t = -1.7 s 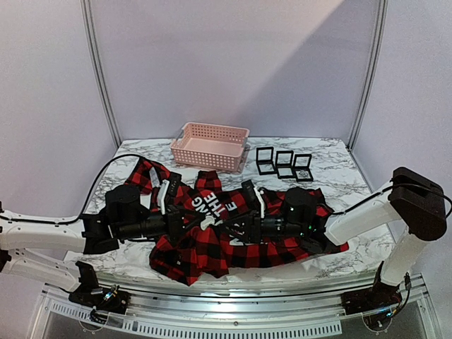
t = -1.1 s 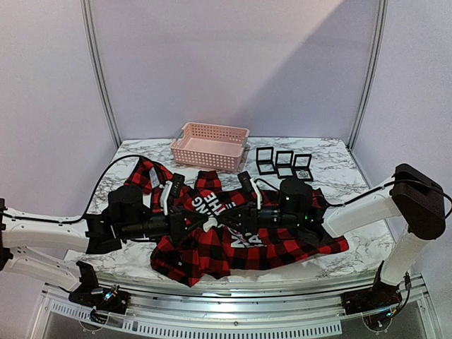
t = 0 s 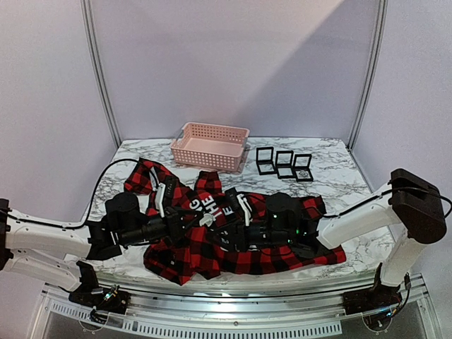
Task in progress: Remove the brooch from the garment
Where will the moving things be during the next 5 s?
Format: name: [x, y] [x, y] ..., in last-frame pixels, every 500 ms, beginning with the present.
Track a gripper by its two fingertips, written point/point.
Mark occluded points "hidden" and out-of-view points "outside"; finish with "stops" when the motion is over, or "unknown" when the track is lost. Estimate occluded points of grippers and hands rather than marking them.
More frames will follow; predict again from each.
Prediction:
round white brooch: [206, 220] [206, 220] [207, 220] [207, 220] [206, 220] [201, 234] [195, 248] stops
robot's left gripper: [202, 214]/[202, 214] [202, 213]/[202, 213] [203, 213]/[203, 213] [203, 214]/[203, 214] [203, 213]/[203, 213] [201, 214]/[206, 217] [187, 198]/[202, 206] [177, 233]/[195, 241] [186, 243]/[195, 247] [191, 245]/[195, 247] [193, 247]/[194, 247]
robot's right gripper: [206, 238]/[213, 233] [224, 216]/[229, 212] [216, 220]/[219, 217] [214, 221]/[215, 219] [215, 220]/[215, 220] [215, 220]/[215, 220] [220, 222]/[220, 222] [235, 212]/[236, 211] [236, 215]/[238, 214] stops

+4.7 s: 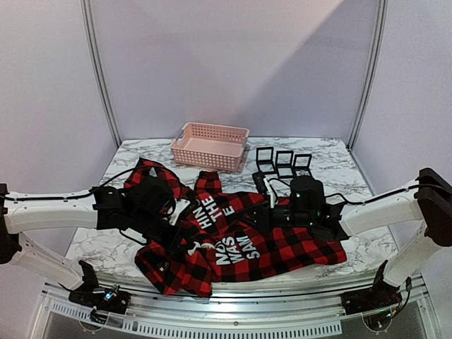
round white brooch: [194, 248] [193, 245] [196, 232] [200, 231] [202, 232] stops
robot's left gripper: [192, 247]/[193, 247] [191, 243]/[191, 244] [193, 230]/[193, 231] [196, 230]/[197, 231] stops
robot's right gripper: [236, 216]/[238, 215] [234, 220]/[238, 217] [221, 230]/[225, 224] [211, 229]/[215, 222] [207, 236]/[208, 228] [207, 240]/[208, 233] [205, 239]/[205, 235] [205, 239]/[204, 237] [205, 237]/[204, 236] [205, 238]/[204, 237] [217, 229]/[216, 225]

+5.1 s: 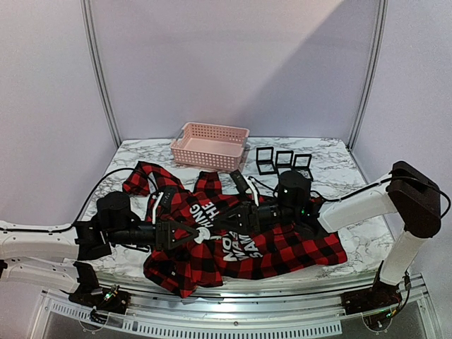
robot's left gripper: [198, 233]/[198, 233] [200, 234]/[200, 234] [199, 233]/[199, 233] [199, 233]/[199, 233] [199, 233]/[199, 233] [199, 234]/[199, 234] [183, 235]/[194, 241] [183, 247]/[202, 256] [191, 249]/[203, 255] [196, 255]/[196, 255] [195, 253]/[196, 254]
robot's right gripper: [214, 223]/[215, 219] [210, 228]/[212, 225] [210, 230]/[211, 226] [210, 234]/[210, 231] [208, 237]/[208, 236] [207, 237]/[207, 237] [206, 235]/[206, 235] [206, 234]/[206, 234] [207, 233]/[207, 233] [207, 232]/[207, 231] [210, 231]/[210, 231]

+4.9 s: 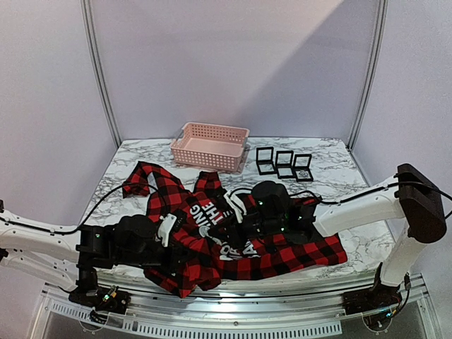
round white brooch: [206, 231] [211, 230] [222, 216] [244, 193] [246, 185] [236, 191] [228, 198] [225, 200] [225, 200] [224, 195] [222, 185]
robot's left gripper: [195, 254]/[196, 254] [195, 254]/[195, 254] [184, 249]/[195, 255] [162, 198]/[184, 203] [200, 174]/[211, 187] [215, 191]/[217, 199] [218, 196]/[220, 201] [219, 200]/[220, 201] [220, 201]/[220, 202] [218, 196]/[218, 196] [216, 187]/[216, 187]
robot's right gripper: [210, 231]/[210, 231] [214, 229]/[214, 229] [225, 217]/[225, 217] [252, 191]/[252, 190] [252, 183]/[252, 183] [240, 193]/[240, 193] [231, 200]/[231, 199] [230, 200]/[230, 200] [230, 200]/[230, 200] [233, 196]/[233, 193] [225, 196]/[226, 190]

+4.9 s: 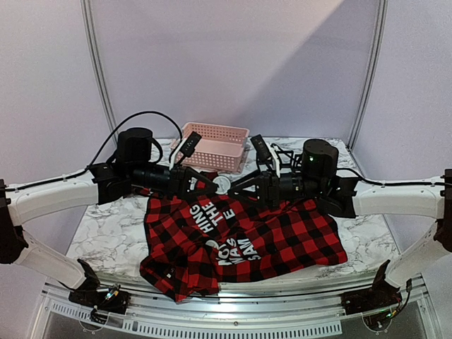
robot's right gripper: [228, 195]/[229, 189] [222, 196]/[223, 192] [222, 192]/[223, 189] [222, 191]/[223, 188] [221, 187]/[223, 185] [221, 186]/[222, 185] [220, 184]/[221, 184] [220, 185]/[220, 185] [220, 184]/[220, 184] [220, 183]/[220, 183] [222, 186]/[223, 186]

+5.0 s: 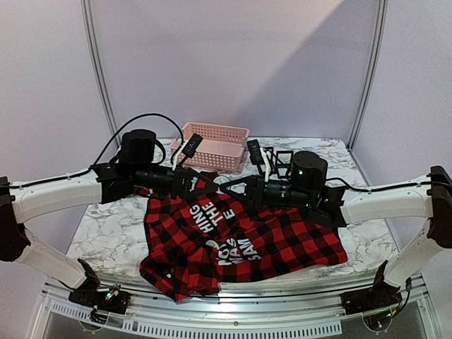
round white brooch: [221, 184] [223, 187] [217, 184] [215, 179] [215, 176] stops
robot's left gripper: [216, 187]/[216, 187] [217, 188]/[217, 189] [212, 188]/[212, 188] [209, 179]/[210, 179] [210, 179]/[210, 179] [210, 178]/[210, 179] [211, 178]/[211, 178] [211, 177]/[211, 177] [210, 176]/[210, 177] [210, 176]/[210, 177] [210, 180]/[210, 180]
robot's right gripper: [222, 186]/[223, 186] [224, 189]/[225, 188] [227, 187]/[230, 185] [223, 194]/[228, 189] [217, 183]/[223, 179] [216, 183]/[222, 179] [215, 179]/[220, 176] [214, 177]/[217, 175] [214, 175]/[216, 175] [214, 175]/[216, 175] [214, 179]/[216, 179]

